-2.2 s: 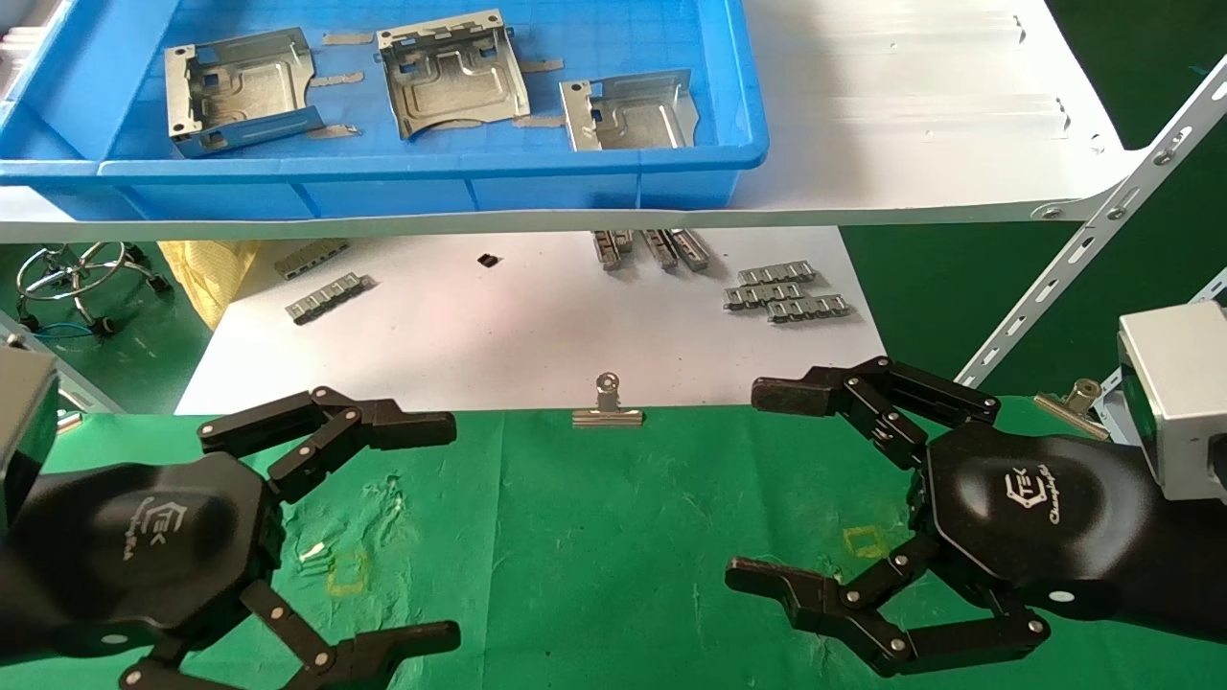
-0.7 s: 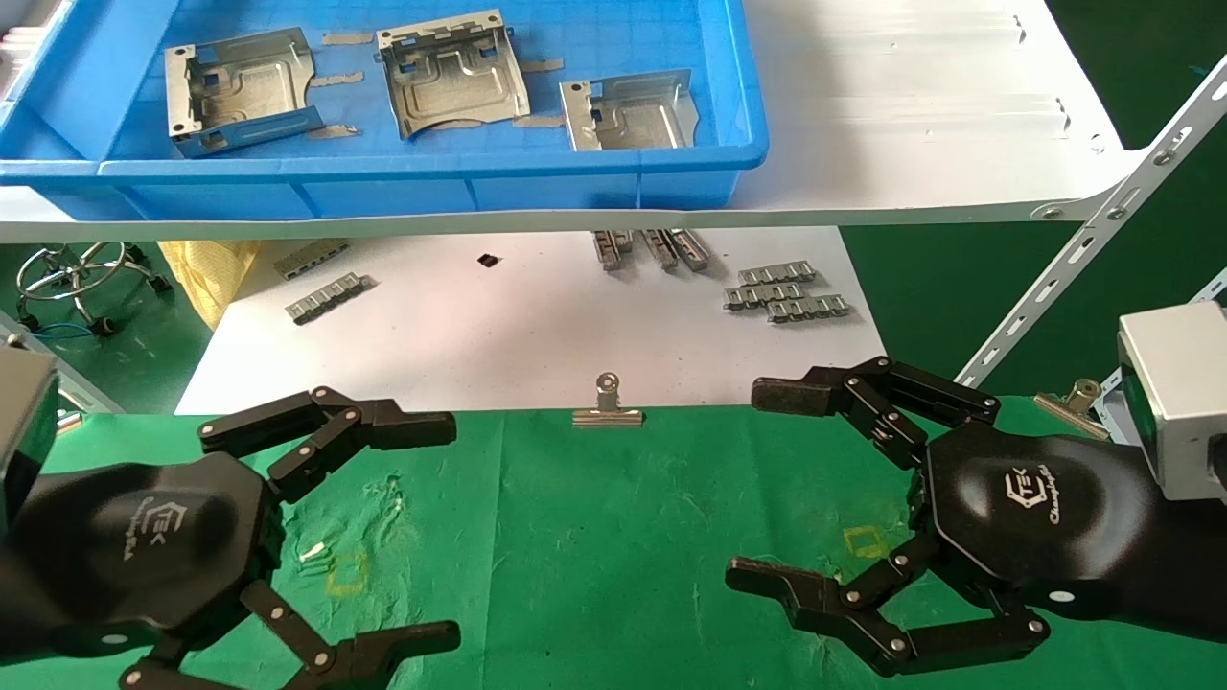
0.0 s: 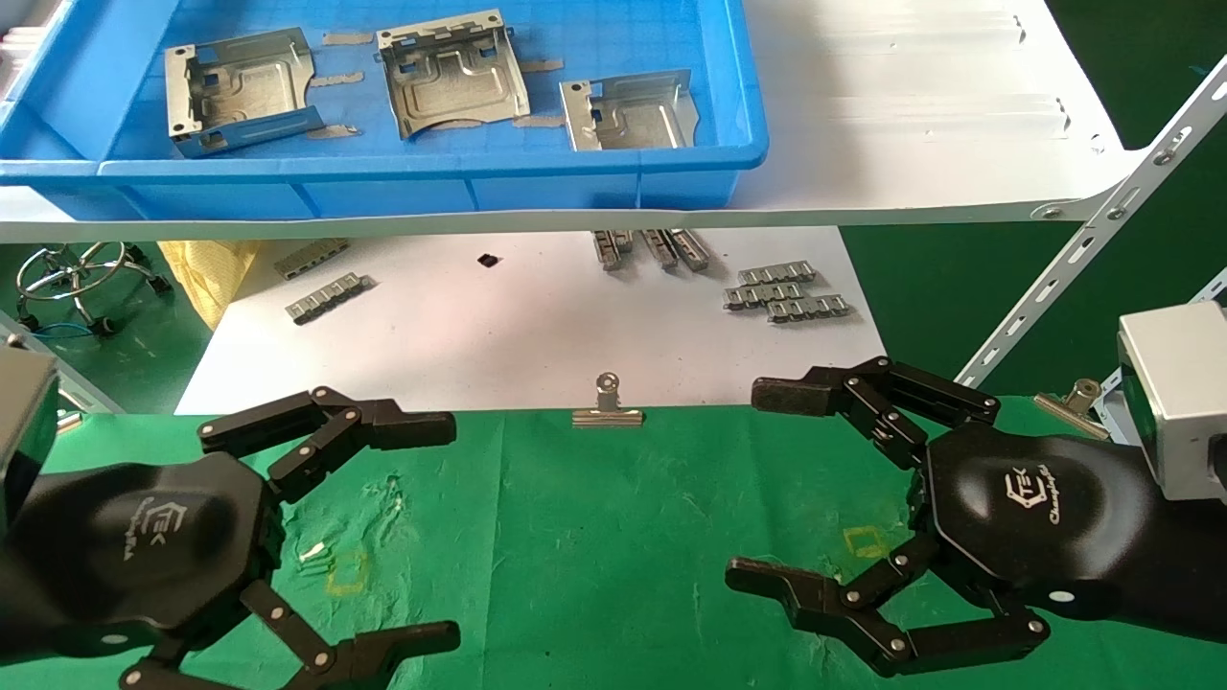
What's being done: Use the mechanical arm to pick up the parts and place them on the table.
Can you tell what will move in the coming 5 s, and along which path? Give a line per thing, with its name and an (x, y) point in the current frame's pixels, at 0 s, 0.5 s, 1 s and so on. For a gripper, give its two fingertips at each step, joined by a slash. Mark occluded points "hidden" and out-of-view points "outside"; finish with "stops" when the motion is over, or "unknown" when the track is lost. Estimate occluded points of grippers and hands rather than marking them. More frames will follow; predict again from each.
left gripper: (453, 427)/(458, 634) (453, 427)/(458, 634) (453, 427)/(458, 634) (453, 427)/(458, 634) (453, 427)/(458, 634) (454, 354)/(469, 550) (474, 66)/(501, 148) (476, 12)/(498, 54) (471, 28)/(485, 55) (467, 39)/(474, 53) (458, 26)/(462, 34)
right gripper: (754, 393)/(727, 573) (754, 393)/(727, 573) (744, 399)/(719, 562) (722, 424)/(705, 520) (713, 450)/(704, 489) (711, 458)/(707, 478) (711, 458)/(707, 477) (711, 458)/(707, 477) (711, 458)/(707, 477) (711, 457)/(707, 478) (712, 446)/(704, 490)

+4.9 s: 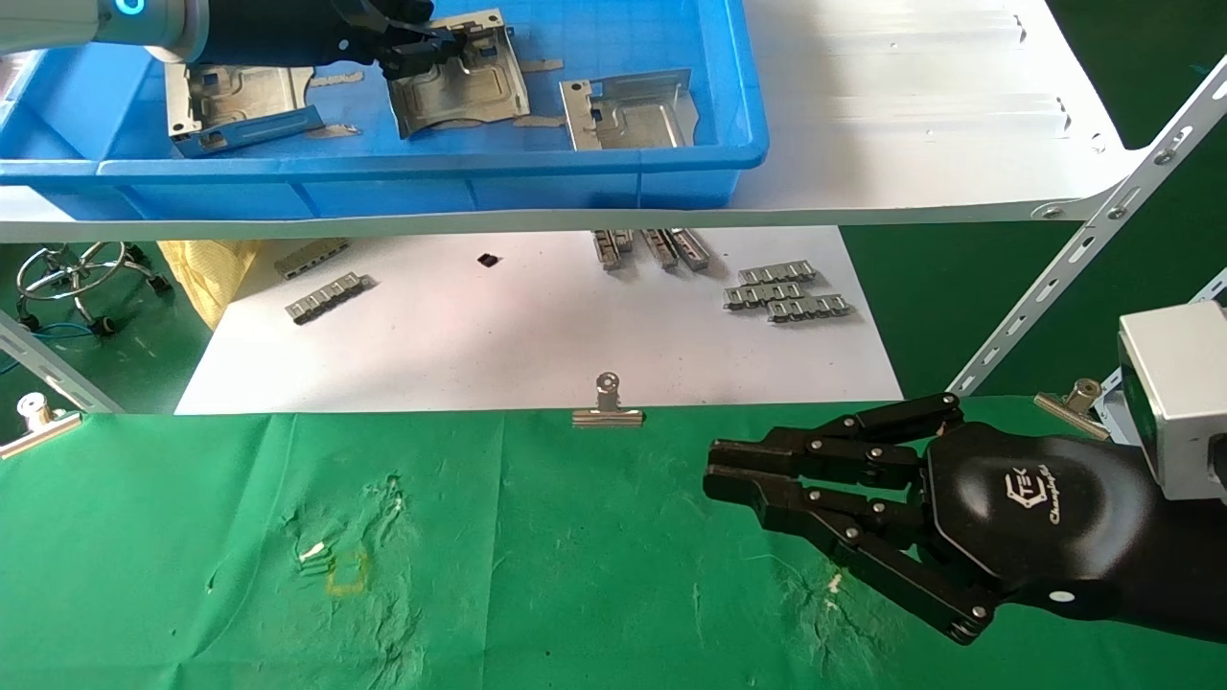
stamped metal bracket: (453, 75) (466, 23) (472, 82) (412, 305) (338, 597) (331, 578) (351, 575) stops
left gripper: (462, 33)/(466, 42) (443, 0)/(449, 0) (483, 41)/(487, 52) (468, 240)/(469, 255) (403, 513)/(401, 523) (366, 511)/(366, 523) (372, 493)/(374, 527) (365, 434)/(382, 509) (349, 397)/(378, 497) (363, 383)/(393, 496) (397, 383)/(420, 512)
right gripper: (709, 452)/(704, 483) (721, 422)/(704, 519) (742, 400)/(717, 557) (752, 393)/(725, 570) stops

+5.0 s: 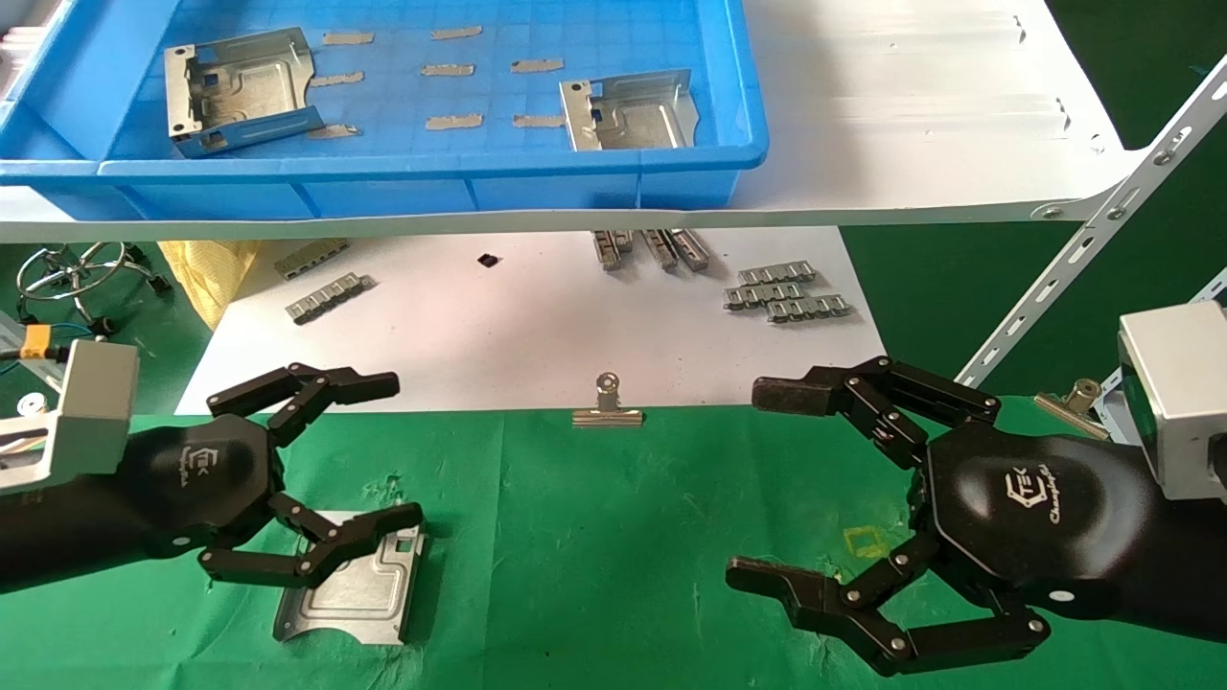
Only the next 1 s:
left gripper: (397, 383)/(420, 512) (424, 391)/(439, 544) (448, 420)/(454, 617)

